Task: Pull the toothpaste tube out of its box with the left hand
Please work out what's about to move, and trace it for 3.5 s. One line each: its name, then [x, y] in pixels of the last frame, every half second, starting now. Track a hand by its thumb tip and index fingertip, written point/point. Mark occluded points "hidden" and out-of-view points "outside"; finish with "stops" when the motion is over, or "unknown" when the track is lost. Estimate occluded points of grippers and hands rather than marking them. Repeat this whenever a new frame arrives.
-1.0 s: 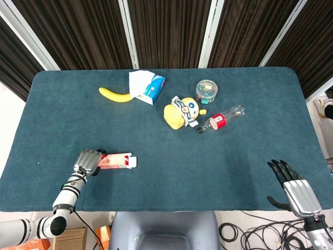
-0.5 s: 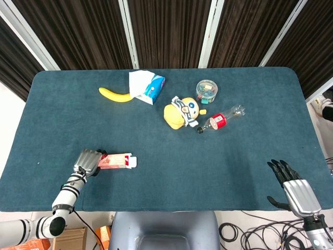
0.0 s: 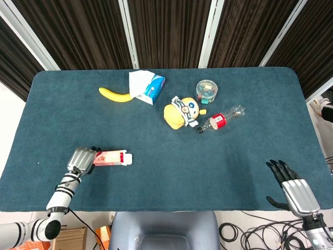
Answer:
pink toothpaste box: [106, 158] [88, 155] [83, 152] [73, 140] [59, 127] [86, 167] [94, 174] [94, 178]
left robot hand: [94, 166]/[99, 151] [80, 161]/[87, 146] [78, 157]/[85, 143] [68, 146]/[75, 132] [54, 134]/[59, 118] [70, 174]/[75, 158] [78, 182]/[84, 166] [77, 187]/[86, 161]

